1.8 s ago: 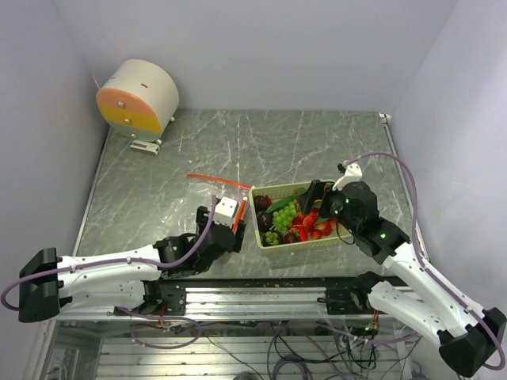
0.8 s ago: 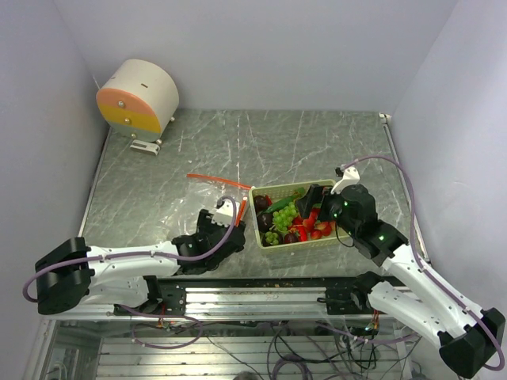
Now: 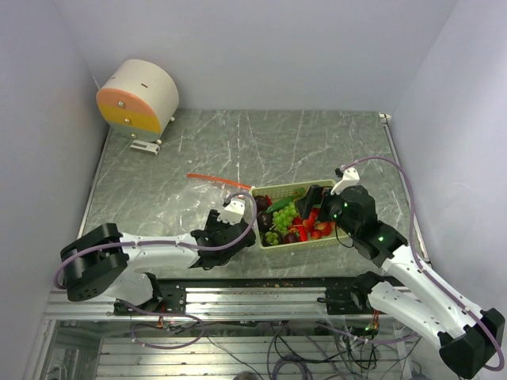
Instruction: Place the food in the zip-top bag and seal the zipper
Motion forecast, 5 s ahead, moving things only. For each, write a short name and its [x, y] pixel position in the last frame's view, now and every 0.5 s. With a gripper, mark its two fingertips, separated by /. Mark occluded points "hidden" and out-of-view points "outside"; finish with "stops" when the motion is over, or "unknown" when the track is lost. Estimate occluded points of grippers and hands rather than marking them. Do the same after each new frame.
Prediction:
clear zip-top bag with orange zipper: [201, 218] [203, 210] [204, 203] [204, 206] [206, 207] [206, 208] [211, 212] [212, 212] [212, 212] [215, 211] [206, 210]
robot's left gripper: [213, 225]/[228, 229] [217, 223]/[219, 224] [211, 206]/[211, 206] [216, 211]/[216, 211] [216, 209]/[216, 209] [218, 210]/[218, 210] [192, 199]/[194, 198] [202, 199]/[219, 198] [208, 208]/[208, 208] [193, 201]/[193, 201] [189, 205]/[189, 205]
robot's right gripper: [296, 201]/[322, 200] [297, 201]/[323, 200] [279, 210]/[297, 201] [239, 215]/[254, 205] [223, 210]/[236, 203] [222, 199]/[226, 197] [242, 200]/[243, 200] [233, 196]/[234, 196] [234, 194]/[235, 194] [254, 197]/[255, 197] [228, 213]/[245, 202]

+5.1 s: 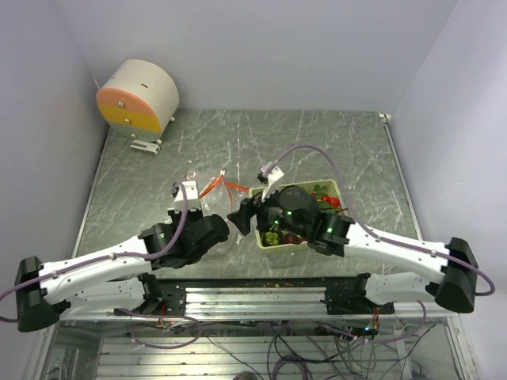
clear zip-top bag with orange zipper: [211, 213] [200, 218] stops
bunch of red lychees with leaves: [317, 222] [317, 222] [317, 222] [317, 222] [317, 222] [317, 222] [316, 222] [321, 216] [305, 208] [288, 199] [279, 210]
robot's left gripper: [191, 210]/[191, 210] [191, 212]/[191, 212] [191, 209]/[191, 209] [191, 208]/[191, 208] [190, 210]/[190, 210] [191, 210]/[191, 210] [193, 211]/[193, 211] [194, 211]/[194, 211] [202, 210]/[202, 210] [211, 209]/[211, 209] [223, 206]/[223, 206]
robot's right gripper: [228, 215]/[248, 200] [263, 209]/[292, 202] [291, 204]/[320, 207] [309, 208]/[338, 216] [321, 208]/[345, 218] [323, 206]/[340, 214] [326, 209]/[337, 215] [331, 206]/[333, 207] [316, 189]/[318, 189] [295, 185]/[296, 184] [284, 199]/[284, 197]

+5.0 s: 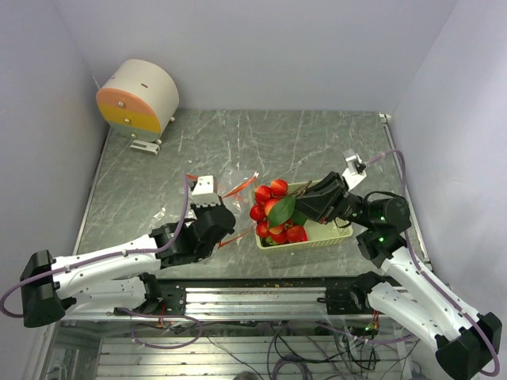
bunch of red lychees with leaves: [278, 211] [265, 207] [259, 205] [258, 199] [262, 199] [258, 207] [257, 208] [263, 207] [270, 208] [266, 213] [254, 208]
robot's left gripper: [224, 206]/[224, 206] [231, 206]/[231, 206] [233, 202]/[233, 202] [236, 202]/[236, 202] [239, 204]/[239, 204] [239, 203]/[239, 203] [241, 201]/[241, 201] [230, 199]/[230, 199] [232, 205]/[232, 205] [235, 204]/[235, 204] [238, 204]/[238, 204]
robot's right gripper: [285, 199]/[285, 197] [272, 194]/[272, 193] [264, 192]/[264, 191] [267, 185]/[269, 185] [270, 187]/[271, 186] [266, 201]/[267, 199] [267, 192]/[268, 191] [275, 194]/[277, 193] [281, 197]/[282, 196] [281, 203]/[282, 201] [269, 195]/[270, 194]

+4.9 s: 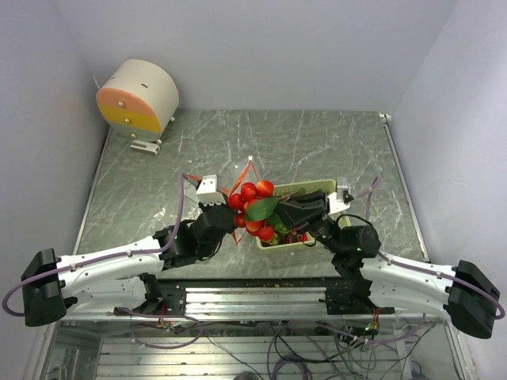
clear zip-top bag with orange zipper: [220, 205] [220, 205] [221, 205] [224, 207] [231, 207] [231, 207] [232, 207] [237, 210] [239, 210] [239, 208] [235, 208]
bunch of red lychees with leaves: [254, 209] [254, 200] [258, 197] [251, 202] [247, 207] [249, 208] [250, 210] [253, 214] [253, 215] [250, 221] [246, 213]
robot's left gripper: [238, 204]/[238, 204] [239, 205]/[239, 205] [238, 203]/[238, 203] [238, 204]/[238, 204] [243, 201]/[243, 201] [243, 197]/[243, 197] [234, 197]/[234, 197] [228, 198]/[228, 198] stops
robot's right gripper: [268, 198]/[268, 196] [264, 188]/[265, 187] [269, 186]/[270, 185] [257, 196]/[259, 195] [245, 201]/[247, 200] [258, 200]/[260, 199] [256, 202]/[258, 201] [258, 209]/[260, 208] [258, 211]/[260, 209] [255, 216]/[257, 213] [247, 200]/[249, 199]

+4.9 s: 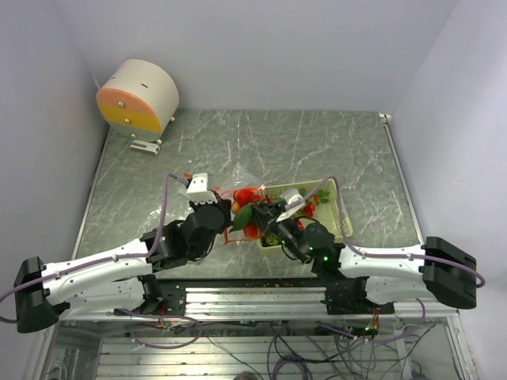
clear zip-top bag with orange zipper: [235, 207] [231, 212] [231, 217] [233, 215] [232, 212] [227, 208] [217, 210] [207, 214] [204, 217] stops
bunch of red lychees with leaves: [247, 212] [238, 218] [236, 224] [236, 222] [236, 218] [231, 212] [218, 213] [212, 214] stops
robot's left gripper: [230, 201]/[230, 201] [231, 203]/[231, 203] [231, 203]/[231, 203] [232, 197]/[232, 197] [231, 195]/[231, 195] [220, 197]/[220, 197] [200, 200]/[200, 200] [199, 212]/[199, 212] [197, 209]/[197, 209] [203, 207]/[203, 207] [202, 206]/[202, 206]
robot's right gripper: [249, 203]/[251, 201] [231, 206]/[256, 191] [251, 208]/[271, 196] [252, 233]/[263, 226] [252, 234]/[258, 230] [250, 208]/[250, 208] [244, 199]/[245, 199] [247, 211]/[273, 199] [287, 185]/[313, 187] [292, 191]/[309, 193] [301, 196]/[302, 196]

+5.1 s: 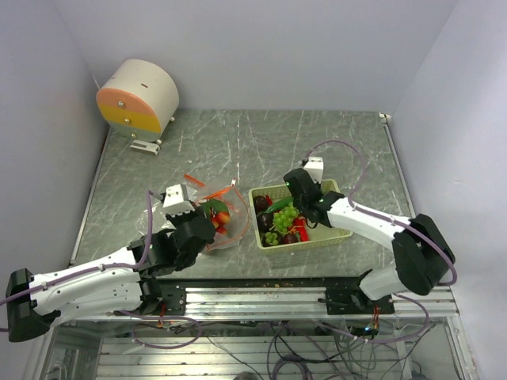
clear zip-top bag with orange zipper: [204, 218] [203, 218] [204, 218] [207, 219] [208, 219] [211, 219] [214, 219] stops
bunch of red lychees with leaves: [213, 218] [212, 218] [215, 218] [215, 218] [217, 218] [218, 218] [220, 218] stops
cherry tomato sprig with leaves: [303, 204] [282, 196] [254, 211] [231, 212] [230, 221] [230, 224] [231, 226] stops
small orange-red fruit sprig with leaves: hidden hidden hidden hidden [316, 196] [312, 197] hidden hidden hidden [297, 196] [279, 198]
robot's left gripper: [201, 207]/[201, 207] [201, 208]/[201, 208] [208, 209]/[208, 209] [208, 207]/[208, 207] [208, 207]/[208, 207] [209, 207]/[209, 207] [211, 207]/[211, 207] [215, 206]/[215, 206] [217, 206]/[217, 206] stops
robot's right gripper: [303, 196]/[304, 196] [286, 183]/[287, 183] [256, 198]/[256, 198] [233, 199]/[234, 198] [225, 204]/[244, 192] [274, 188]/[302, 188] [298, 195]/[323, 203] [307, 196]/[325, 203] [315, 199]/[320, 201] [310, 187]/[315, 189] [274, 206]/[278, 202]

